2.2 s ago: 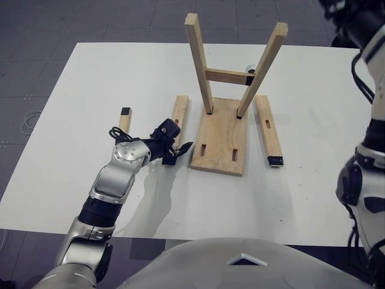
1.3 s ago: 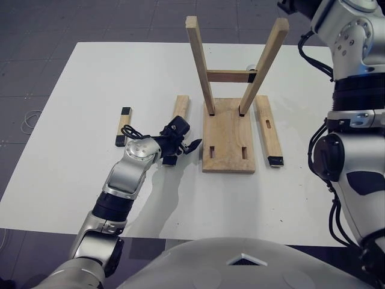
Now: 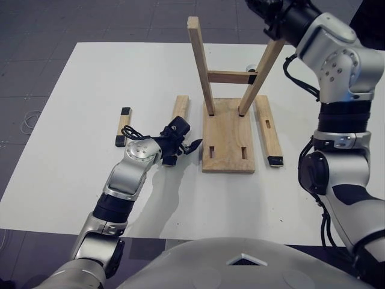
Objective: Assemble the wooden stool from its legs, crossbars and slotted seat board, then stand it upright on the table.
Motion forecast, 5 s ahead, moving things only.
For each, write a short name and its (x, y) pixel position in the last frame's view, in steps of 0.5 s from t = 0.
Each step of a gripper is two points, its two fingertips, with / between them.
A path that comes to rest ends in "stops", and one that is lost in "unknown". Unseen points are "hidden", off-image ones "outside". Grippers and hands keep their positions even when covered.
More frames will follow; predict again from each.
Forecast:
wooden crossbar with black taped ends: (123, 126) (123, 126) hidden (125, 128) (125, 128) (126, 112) (166, 73) (211, 76) (228, 76) stops
left gripper: (182, 125)/(202, 139) (176, 118)/(198, 130) (132, 108)/(158, 116) (95, 127)/(125, 127) (111, 138)/(134, 138) (121, 124)/(129, 124) (152, 92)/(161, 99) (187, 93)/(199, 105) (203, 94)/(214, 107) stops
right gripper: (245, 0)/(254, 0) outside (294, 119)/(303, 116) (285, 126)/(301, 120) (281, 123)/(297, 117) (276, 117)/(300, 108) (256, 112)/(265, 109) (241, 89)/(245, 89) (236, 47)/(234, 59) (237, 26)/(230, 45) (235, 35)/(231, 46)

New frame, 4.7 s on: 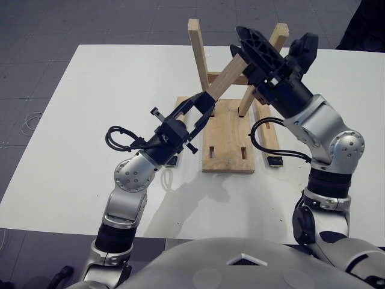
wooden crossbar with black taped ends: (229, 73) (230, 75) (229, 80) (224, 83) (268, 105) (294, 102) (290, 99) (284, 104) (283, 109) (292, 111) (299, 114)
wooden leg with black taped end: (269, 131) (269, 131) (269, 131) (269, 131) (269, 131) (269, 131) (269, 131) (269, 131) (270, 131) (279, 132) (287, 134)
left gripper: (204, 92)/(215, 105) (205, 93)/(215, 105) (205, 96)/(216, 108) (201, 85)/(220, 105) (186, 110)/(202, 127) (185, 115)/(201, 132) (186, 115)/(202, 131) (188, 117)/(203, 133) (188, 120)/(205, 135) (188, 119)/(205, 134) (188, 116)/(204, 132)
right gripper: (236, 27)/(230, 45) (233, 41)/(232, 47) (232, 51)/(234, 54) (226, 52)/(230, 56) (267, 81)/(272, 83) (296, 82)/(306, 81) (292, 79)/(302, 78) (286, 85)/(295, 85) (285, 91)/(293, 90) (292, 94)/(300, 94) (299, 97)/(307, 98)

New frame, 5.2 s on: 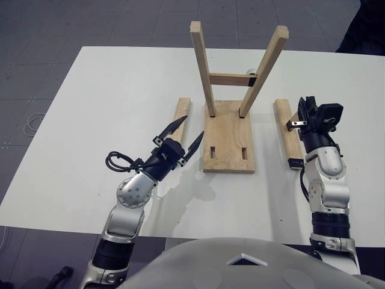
left gripper: (188, 115)/(204, 131) (188, 115)/(204, 131) (188, 115)/(204, 131) (185, 117)/(202, 132) (183, 116)/(200, 132) (183, 116)/(200, 132) (183, 117)/(200, 132) (183, 117)/(200, 132) (182, 117)/(199, 132) (180, 118)/(197, 133) (179, 119)/(196, 134)
right gripper: (301, 98)/(309, 98) (298, 98)/(314, 100) (294, 99)/(318, 103) (310, 78)/(331, 76) (351, 7)/(371, 8) (333, 33)/(347, 35) (327, 32)/(342, 34) (320, 50)/(333, 53) (333, 62)/(350, 63) (327, 99)/(352, 100) (292, 145)/(317, 146)

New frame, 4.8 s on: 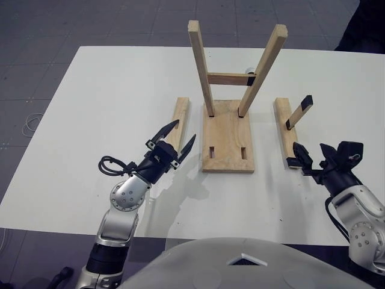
wooden crossbar with black taped ends: (300, 113) (300, 113) (306, 104) (330, 70) hidden hidden hidden (204, 3) (207, 5) (202, 8) (199, 8)
wooden leg with black taped end: (288, 133) (288, 133) (293, 125) (314, 75) (318, 14) (269, 23) (219, 32) (188, 40) (180, 46) (165, 53) (162, 53)
left gripper: (179, 119)/(196, 134) (179, 120)/(196, 134) (179, 119)/(196, 134) (172, 108)/(190, 122) (147, 64)/(168, 75) (172, 55)/(186, 56) (197, 46)/(205, 38) (213, 42)/(214, 29) (215, 45)/(212, 36) (206, 48)/(209, 44) (199, 49)/(205, 45)
right gripper: (294, 142)/(321, 143) (289, 150)/(312, 150) (288, 149)/(308, 148) (306, 102)/(328, 102) (307, 31)/(333, 32) (276, 59)/(296, 53) (245, 87)/(258, 75) (226, 106)/(235, 91) (223, 112)/(231, 97) (219, 116)/(227, 100) (216, 114)/(224, 99)

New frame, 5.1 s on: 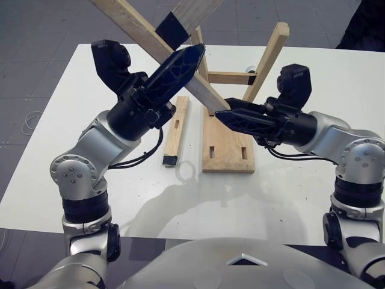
wooden crossbar with black taped ends: (199, 8) (203, 7) (203, 6) (203, 6) (199, 7) (190, 5) (216, 41) (237, 78) (237, 85) (237, 86) (241, 93)
wooden leg with black taped end: (162, 53) (168, 52) (170, 49) (170, 49) (165, 51) (159, 47) (167, 55) (180, 75) (183, 84) (184, 85) (192, 92)
left gripper: (198, 49)/(204, 45) (205, 52)/(209, 48) (200, 47)/(206, 42) (198, 47)/(204, 42) (194, 50)/(200, 45) (186, 46)/(193, 43) (193, 71)/(207, 78) (205, 98)/(221, 110) (206, 104)/(221, 116) (205, 104)/(221, 116) (209, 109)/(225, 122)
right gripper: (215, 113)/(224, 99) (217, 110)/(227, 98) (217, 108)/(228, 95) (217, 109)/(228, 95) (216, 112)/(225, 97) (228, 127)/(231, 112) (240, 148)/(244, 132) (243, 159)/(250, 139) (244, 158)/(251, 136) (250, 157)/(255, 134) (255, 153)/(260, 130)

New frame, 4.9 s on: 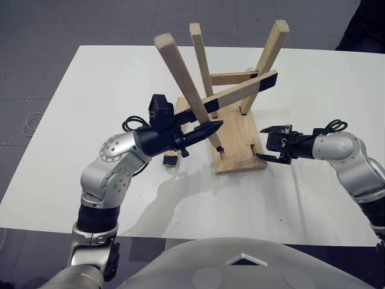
wooden leg: (204, 70) (206, 72) (206, 72) (204, 71) (203, 70) (203, 70) (199, 70) (196, 70) (196, 70) (196, 70) (202, 71)
wooden leg: (265, 66) (265, 63) (265, 63) (265, 64) (264, 64) (263, 64) (260, 63) (257, 63) (257, 63) (257, 63) (264, 67)
wooden crossbar: (234, 78) (235, 77) (235, 77) (234, 77) (233, 77) (233, 77) (229, 77) (226, 77) (226, 77) (226, 77) (232, 80)
wooden crossbar with black taped ends: (239, 92) (250, 96) (250, 101) (250, 105) (248, 110) (241, 112) (242, 114) (242, 117) (239, 122) (241, 125) (244, 133)
wooden leg with black taped end: (189, 91) (203, 98) (204, 103) (205, 108) (205, 113) (199, 115) (199, 117) (201, 120) (199, 125) (199, 127) (202, 133)
left gripper: (208, 108)/(223, 122) (217, 110)/(232, 123) (219, 114)/(233, 128) (220, 118)/(234, 131) (219, 122)/(233, 135) (214, 124)/(227, 136) (214, 125)/(227, 138) (214, 126)/(227, 140) (212, 131)/(225, 144) (213, 134)/(225, 147) (218, 137)/(225, 152)
right gripper: (255, 154)/(260, 131) (256, 149)/(262, 126) (264, 132)/(275, 110) (261, 130)/(272, 109) (258, 126)/(269, 107) (255, 121)/(267, 103) (254, 119)/(266, 100) (257, 113)/(269, 95) (261, 105)/(280, 87) (263, 103)/(282, 85) (267, 103)/(287, 86)

